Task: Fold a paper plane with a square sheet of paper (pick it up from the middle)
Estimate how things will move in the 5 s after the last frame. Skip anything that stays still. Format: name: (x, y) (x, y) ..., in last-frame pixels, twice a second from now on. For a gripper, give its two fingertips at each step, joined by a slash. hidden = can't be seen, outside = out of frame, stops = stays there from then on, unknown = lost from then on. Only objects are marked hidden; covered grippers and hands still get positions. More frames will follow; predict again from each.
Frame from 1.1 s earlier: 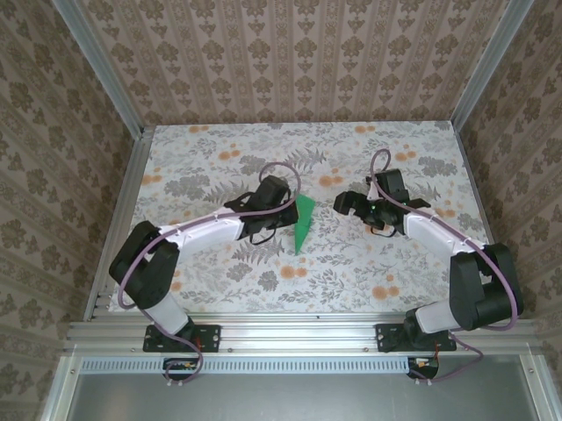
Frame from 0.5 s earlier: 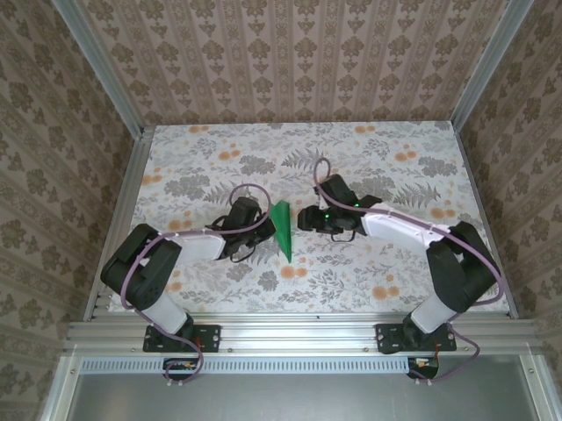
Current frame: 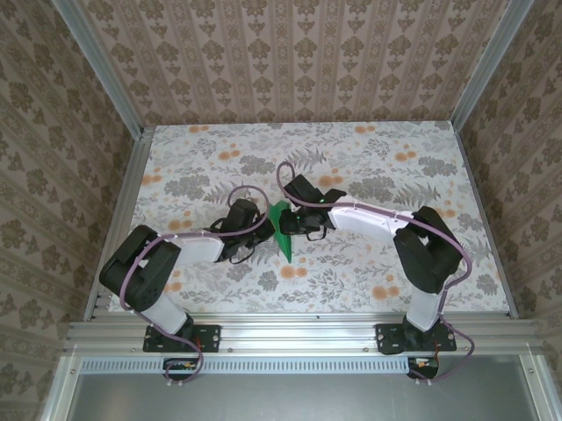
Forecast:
green paper plane: (282, 226) (282, 226) (283, 227) (283, 228) (286, 227) (293, 223) (300, 218) (308, 203) (312, 196) stops
robot's left gripper: (271, 227)/(271, 227) (271, 227)/(272, 226) (272, 227)/(272, 227) (273, 227)/(273, 227) (273, 229)/(273, 228) (272, 229)/(272, 229) (247, 216)/(255, 210) (228, 223)/(239, 215) (227, 224)/(239, 216) (223, 227)/(235, 219) (180, 208)/(209, 194)
robot's right gripper: (284, 228)/(290, 228) (285, 234)/(293, 233) (285, 234)/(292, 233) (286, 239)/(294, 238) (285, 238)/(292, 237) (284, 237)/(288, 237) (307, 222)/(308, 222) (316, 201)/(319, 201) (314, 203)/(317, 202) (310, 201)/(320, 198) (342, 156)/(377, 157)

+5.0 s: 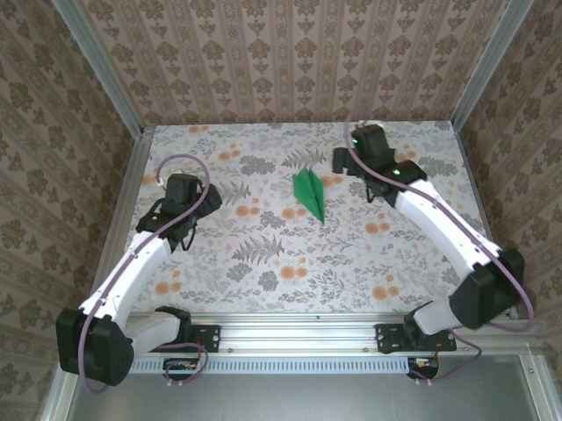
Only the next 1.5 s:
robot's left gripper: (181, 209)/(209, 194) (157, 213)/(189, 205) (166, 211)/(197, 208) (166, 206)/(196, 204)
robot's right gripper: (341, 156)/(376, 157) (407, 198)/(438, 210) (388, 191)/(418, 196) (380, 192)/(410, 194)

